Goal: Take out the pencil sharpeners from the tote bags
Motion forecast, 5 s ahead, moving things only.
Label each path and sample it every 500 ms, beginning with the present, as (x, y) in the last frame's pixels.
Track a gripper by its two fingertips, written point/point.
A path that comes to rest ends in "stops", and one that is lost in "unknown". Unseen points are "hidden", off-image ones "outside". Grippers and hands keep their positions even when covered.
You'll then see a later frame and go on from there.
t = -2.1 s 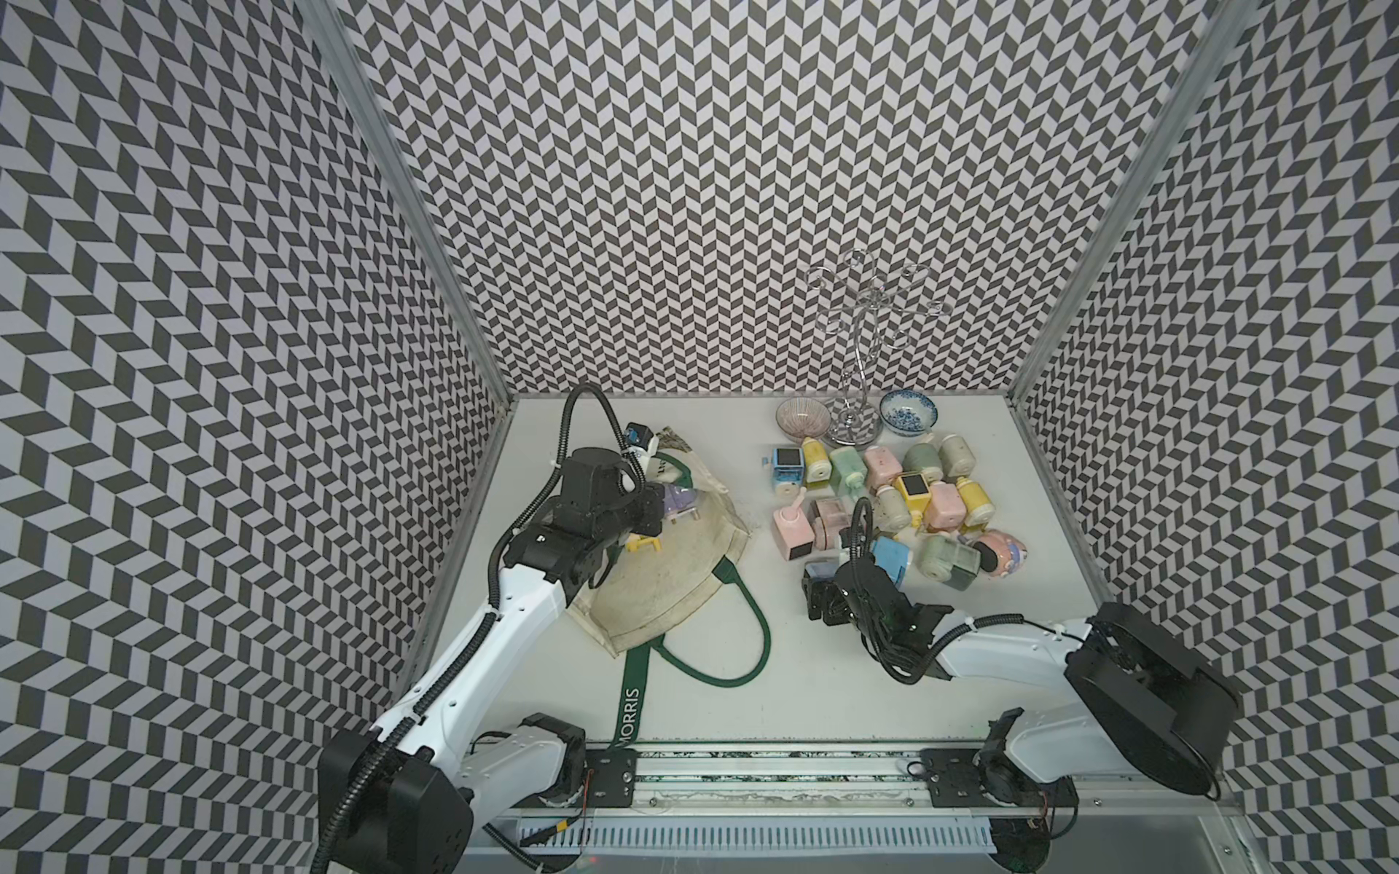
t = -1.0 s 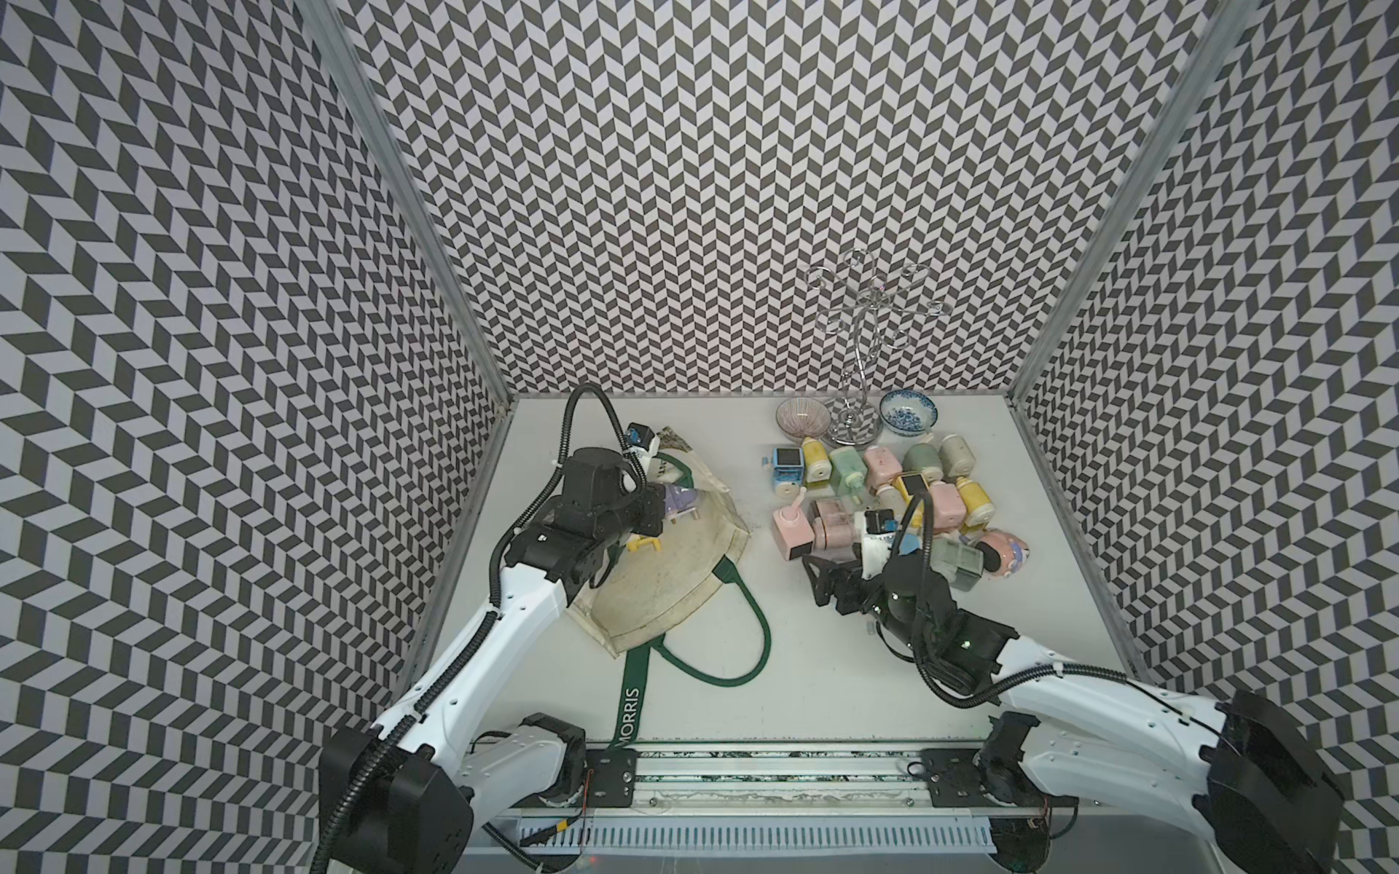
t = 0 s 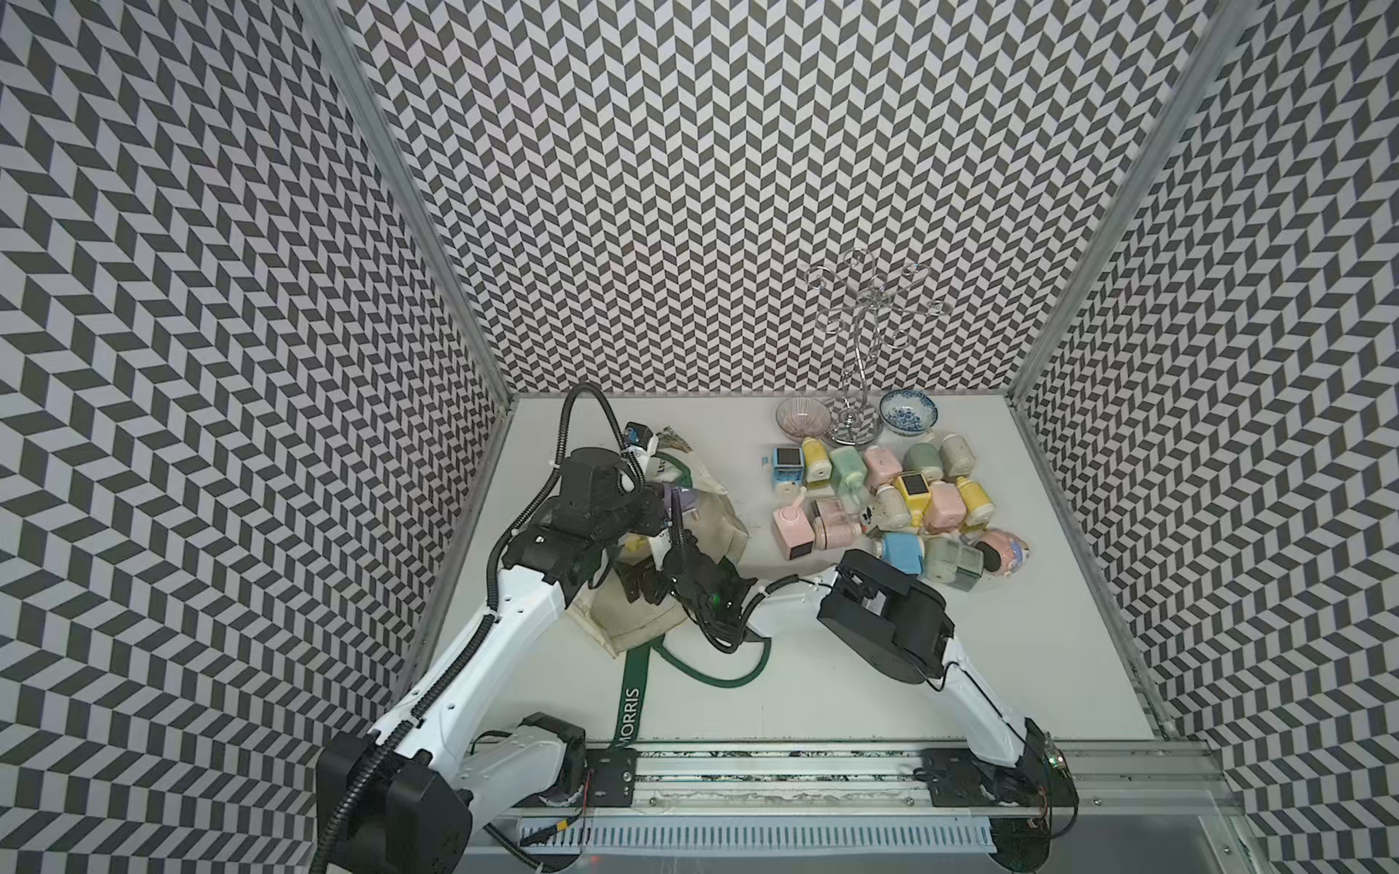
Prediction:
yellow pencil sharpener: (638, 538) hidden hidden (645, 548) (693, 564) (755, 577) (791, 588) (805, 588) (820, 588) stops
pale blue pencil sharpener: hidden hidden hidden hidden (854, 583) (859, 583) (865, 584) (876, 585) (886, 587) (892, 588) hidden
right gripper: (614, 568)/(636, 592) (618, 550)/(643, 547) (619, 548)/(644, 534) (629, 565)/(661, 549) (675, 583)/(710, 563) (735, 596)/(769, 575) (761, 607)/(794, 593) (741, 610)/(773, 612) (720, 614)/(751, 631) (676, 599)/(703, 623) (637, 549)/(661, 557)

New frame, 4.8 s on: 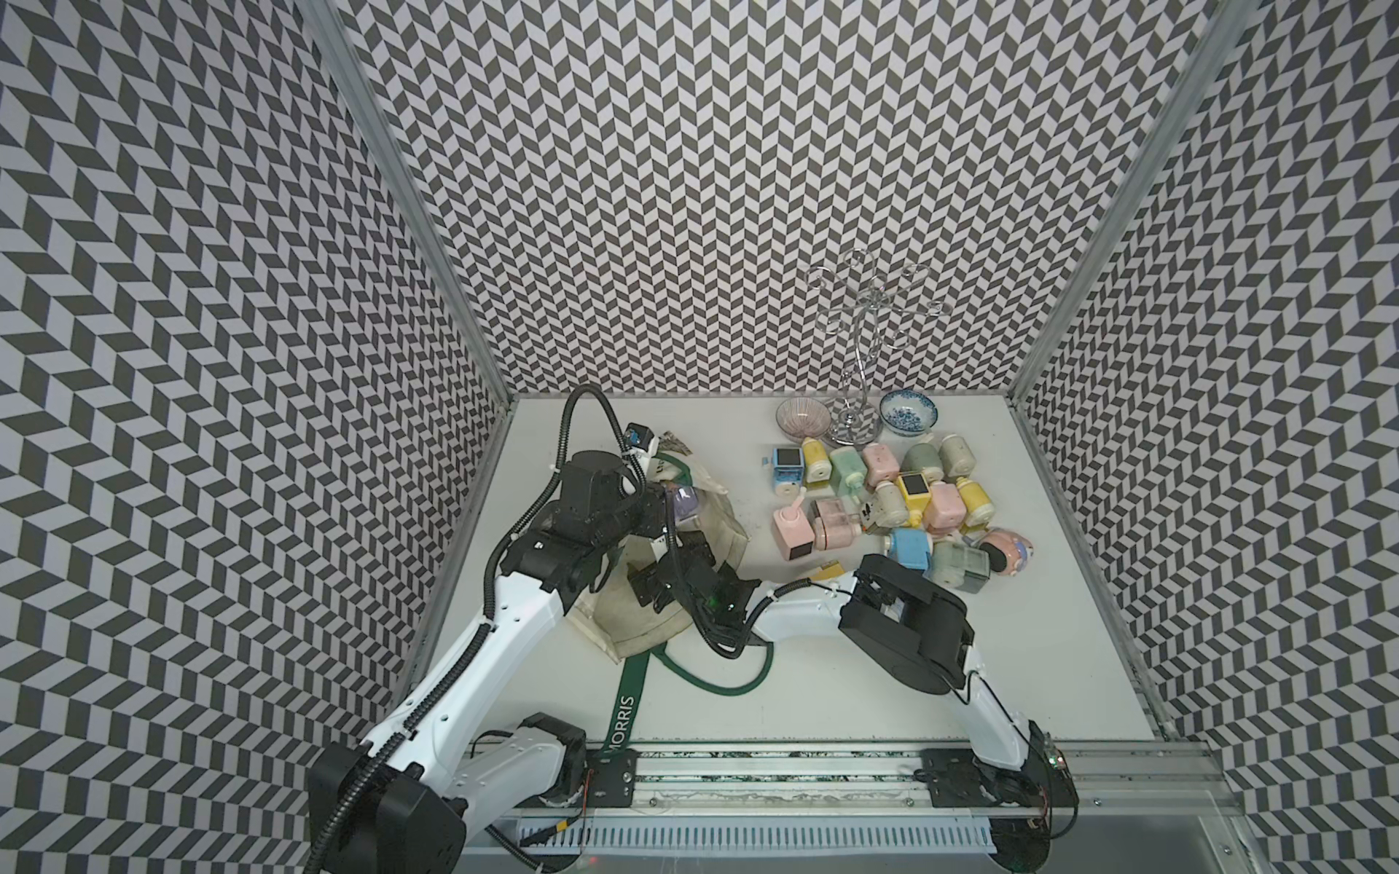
cream tote bag with green straps: (654, 557) (654, 557) (657, 572) (658, 575) (656, 576) (646, 562) (633, 543) (621, 524) stops
purple pencil sharpener: (680, 503) (680, 498) hidden hidden (682, 546) (675, 539) (665, 531) (656, 522) (725, 548) (746, 556) (756, 562)
left gripper: (660, 459)/(667, 465) (658, 459)/(665, 465) (658, 464)/(665, 471) (661, 465)/(668, 472) (661, 462)/(667, 468) (655, 450)/(662, 456) (649, 436)/(656, 442) (643, 422)/(649, 428) (650, 436)/(657, 443) (648, 437)/(654, 443) (633, 423)/(639, 429)
right gripper: (627, 572)/(649, 594) (651, 513)/(680, 500) (640, 530)/(667, 519) (645, 545)/(672, 534) (663, 559)/(691, 545) (658, 555)/(688, 540) (647, 547)/(678, 532) (636, 540)/(669, 524) (709, 563)/(738, 548) (732, 572)/(760, 555) (742, 562)/(770, 553)

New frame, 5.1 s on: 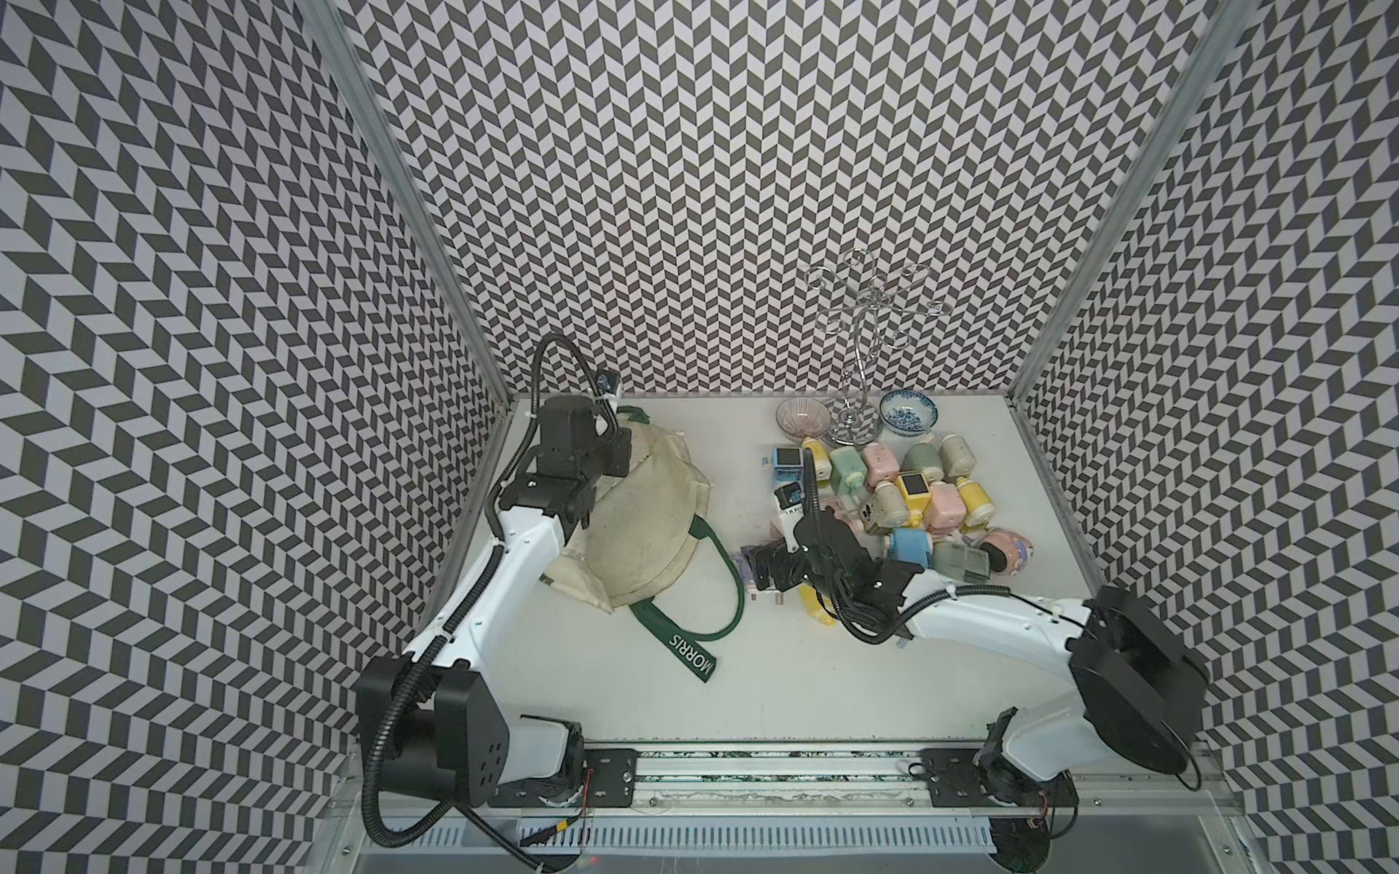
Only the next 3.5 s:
cream tote bag with green straps: (625, 518) (618, 496) (616, 495) (614, 485) (651, 461) (661, 457) stops
left gripper: (625, 415)/(632, 422) (615, 396)/(619, 403) (604, 400)/(608, 407) (590, 402)/(595, 409) (594, 404)/(600, 418) (579, 406)/(585, 435) (601, 492)/(617, 532) (602, 524)/(616, 564)
right gripper: (743, 555)/(772, 551) (700, 526)/(717, 546) (676, 560)/(685, 567) (662, 518)/(671, 522) (686, 449)/(693, 453) (703, 440)/(717, 451) (811, 480)/(823, 518) (902, 530)/(918, 566)

